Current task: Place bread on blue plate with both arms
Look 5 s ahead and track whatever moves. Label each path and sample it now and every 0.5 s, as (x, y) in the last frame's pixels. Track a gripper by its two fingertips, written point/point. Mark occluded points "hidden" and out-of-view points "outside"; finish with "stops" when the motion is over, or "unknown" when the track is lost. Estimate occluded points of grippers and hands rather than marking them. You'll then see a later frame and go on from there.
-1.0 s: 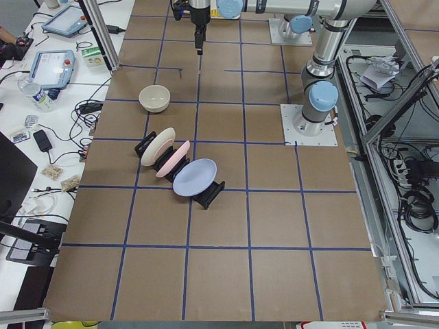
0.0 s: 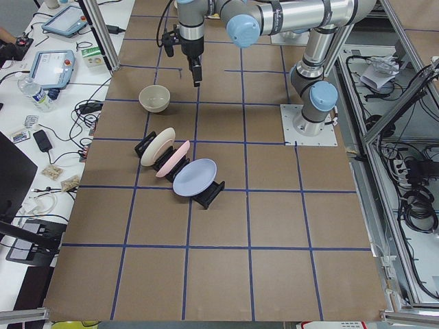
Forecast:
blue plate: (195, 177) (195, 177) (195, 177) (195, 177) (195, 177) (196, 177) (208, 158) (220, 138) (221, 110) (200, 62) (195, 56)
yellow ridged bread: (222, 13) (222, 13) (222, 13) (222, 13) (222, 13) (222, 13) hidden hidden hidden hidden (202, 9)
left gripper: (197, 86)/(197, 83) (207, 138)/(213, 133) (212, 179)/(219, 175) (212, 188)/(219, 183) (211, 189)/(218, 183) (211, 185)/(215, 182) (223, 167)/(226, 164) (234, 149)/(237, 146) (233, 121)/(235, 118) (205, 71)/(206, 68) (198, 66)/(198, 63)
right gripper: outside outside outside outside (218, 14)/(218, 10) (218, 17)/(218, 12) outside outside outside outside (200, 12)/(200, 8)

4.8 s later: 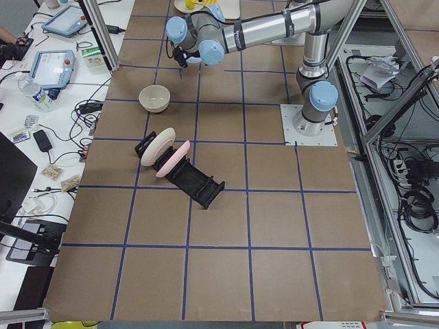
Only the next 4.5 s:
blue plate: (195, 53) (195, 62) (195, 70) stops
yellow ridged bread: (204, 1) (199, 20) (195, 38) (195, 51) (194, 61) (194, 63) stops
left gripper: (196, 61)/(196, 58) (200, 73)/(200, 70) (203, 84)/(203, 81) (197, 81)/(197, 76) (191, 75)/(191, 70) (197, 66)/(197, 62) (206, 58)/(206, 54) (212, 54)/(212, 51) stops
right gripper: (202, 4)/(202, 1) (197, 23)/(197, 19) (193, 41)/(193, 37) (192, 53)/(192, 49) (192, 64)/(192, 59) (192, 50)/(192, 46) (192, 34)/(192, 30) (193, 24)/(193, 20) stops

